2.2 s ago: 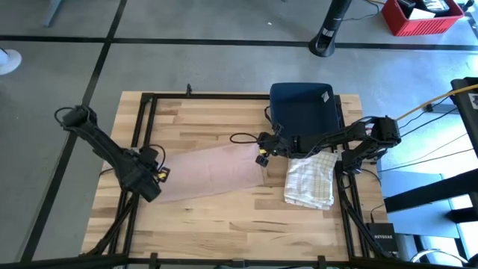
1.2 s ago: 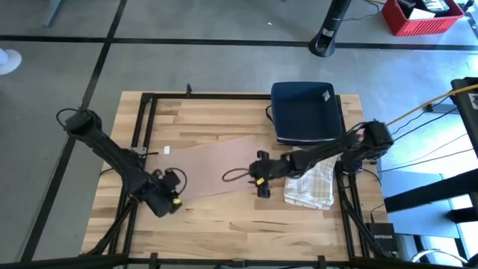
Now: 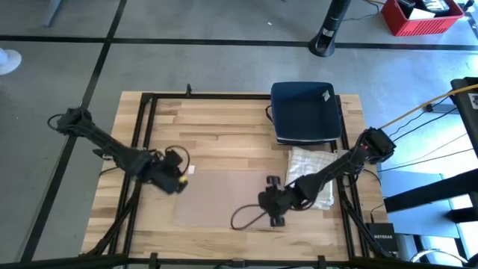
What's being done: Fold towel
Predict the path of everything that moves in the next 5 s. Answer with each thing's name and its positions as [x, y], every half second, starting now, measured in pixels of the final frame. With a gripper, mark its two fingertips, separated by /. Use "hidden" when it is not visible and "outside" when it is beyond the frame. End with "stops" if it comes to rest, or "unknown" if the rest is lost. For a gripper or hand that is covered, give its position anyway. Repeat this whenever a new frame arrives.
robot's left gripper: [180, 171]/[184, 175] [182, 170]/[186, 174] [183, 171]/[187, 175] [186, 174]/[189, 178] [187, 172]/[190, 176] [186, 175]/[189, 179] [190, 174]/[191, 176] [188, 184]/[188, 184] [188, 185]/[188, 185] [188, 185]/[188, 185] [183, 188]/[183, 188]
robot's right gripper: [264, 211]/[263, 201] [253, 195]/[254, 186] [253, 195]/[254, 186] [252, 194]/[254, 185] [252, 194]/[254, 185] [252, 194]/[254, 185] [252, 194]/[253, 185] [273, 177]/[275, 169] [279, 175]/[281, 168] [276, 172]/[276, 171] [272, 175]/[272, 174]

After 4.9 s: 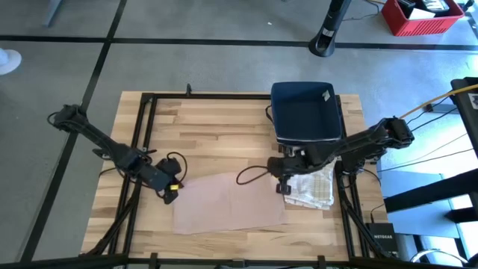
robot's left gripper: [184, 186]/[184, 186] [175, 207]/[175, 207] [172, 203]/[172, 203] [168, 194]/[169, 194] [171, 189]/[171, 189] [173, 184]/[173, 184] [173, 180]/[174, 182] [177, 186]/[180, 191] [185, 201]/[187, 206] [178, 195]/[181, 201] [187, 195]/[189, 202]
robot's right gripper: [272, 173]/[272, 173] [274, 193]/[274, 193] [276, 194]/[276, 194] [276, 175]/[276, 175] [276, 172]/[276, 172] [279, 170]/[279, 170] [276, 167]/[277, 166] [268, 181]/[270, 172] [269, 208]/[267, 199] [272, 212]/[271, 204] [257, 201]/[257, 192]

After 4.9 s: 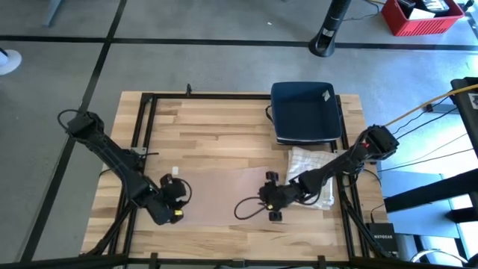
pink towel: [222, 197] [222, 197] [222, 197] [221, 197] [221, 197] [221, 197] [221, 196] [222, 196] [221, 188] [221, 177] [220, 175]
robot's left gripper: [186, 196]/[188, 203] [180, 193]/[181, 203] [176, 190]/[177, 199] [176, 191]/[177, 200] [176, 193]/[176, 199] [174, 194]/[175, 204] [173, 195]/[173, 201] [173, 198]/[173, 198] [174, 192]/[174, 192] [173, 165]/[173, 165] [179, 190]/[179, 190]
robot's right gripper: [258, 204]/[258, 195] [255, 195]/[255, 185] [254, 198]/[254, 186] [257, 200]/[257, 189] [260, 196]/[260, 190] [260, 197]/[260, 187] [261, 196]/[261, 189] [261, 192]/[261, 192] [260, 181]/[260, 181] [262, 155]/[262, 155] [264, 180]/[264, 180]

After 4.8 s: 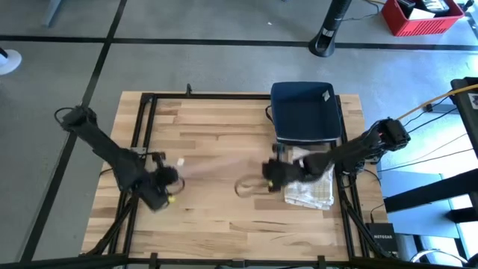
pink towel: [220, 170] [219, 181] [217, 192] [215, 195] [213, 193] [210, 192] stops
robot's left gripper: [178, 172]/[178, 172] [178, 206]/[178, 206] [167, 215]/[167, 222] [183, 201]/[184, 209] [166, 219]/[168, 226] [159, 208]/[163, 215] [152, 199]/[156, 206] [162, 199]/[167, 205] [147, 183]/[153, 188] [155, 203]/[161, 207] [161, 193]/[167, 197]
robot's right gripper: [261, 160]/[261, 160] [268, 192]/[268, 192] [267, 199]/[266, 191] [261, 194]/[264, 184] [251, 205]/[248, 194] [250, 196]/[249, 185] [253, 197]/[252, 186] [242, 190]/[244, 179] [246, 199]/[246, 187] stops

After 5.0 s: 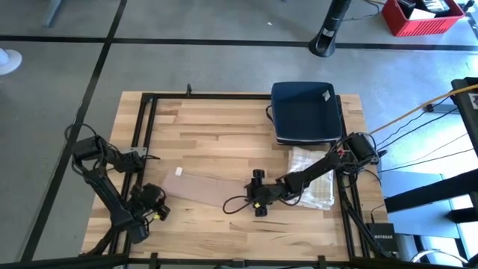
pink towel: [208, 191] [208, 190] [212, 191] [218, 194] [225, 197] [225, 197] [225, 197] [225, 198] [222, 196] [217, 193] [210, 192]
robot's left gripper: [161, 193]/[167, 197] [167, 191]/[168, 192] [156, 186]/[157, 186] [155, 203]/[157, 209] [196, 197]/[197, 203] [212, 191]/[213, 197] [214, 192]/[214, 198] [214, 192]/[214, 198] [217, 192]/[217, 198] [220, 191]/[220, 197] [196, 194]/[196, 200]
robot's right gripper: [245, 199]/[245, 187] [245, 198]/[245, 187] [247, 203]/[246, 191] [248, 203]/[247, 191] [262, 208]/[266, 199] [267, 207]/[275, 202] [264, 208]/[273, 205] [262, 202]/[265, 201] [262, 199]/[263, 199] [238, 187]/[238, 187] [231, 182]/[231, 182]

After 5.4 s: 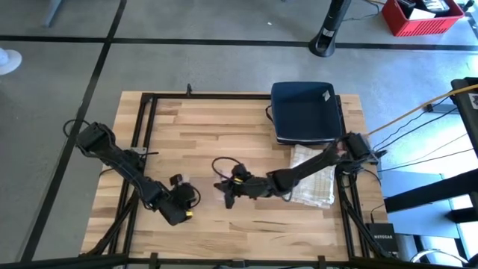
robot's left gripper: [193, 194]/[195, 199] [195, 195]/[196, 201] [180, 203]/[181, 209] [182, 200]/[183, 206] [182, 202]/[183, 207] [170, 209]/[171, 214] [185, 191]/[187, 196] [186, 197]/[188, 202] [190, 196]/[191, 201] stops
robot's right gripper: [216, 184]/[216, 184] [196, 184]/[196, 184] [197, 186]/[197, 185] [193, 189]/[193, 189] [191, 190]/[194, 187] [188, 197]/[192, 191] [208, 203]/[210, 194] [226, 197]/[227, 188] [224, 192]/[232, 184] [219, 195]/[226, 190] [219, 199]/[222, 196]

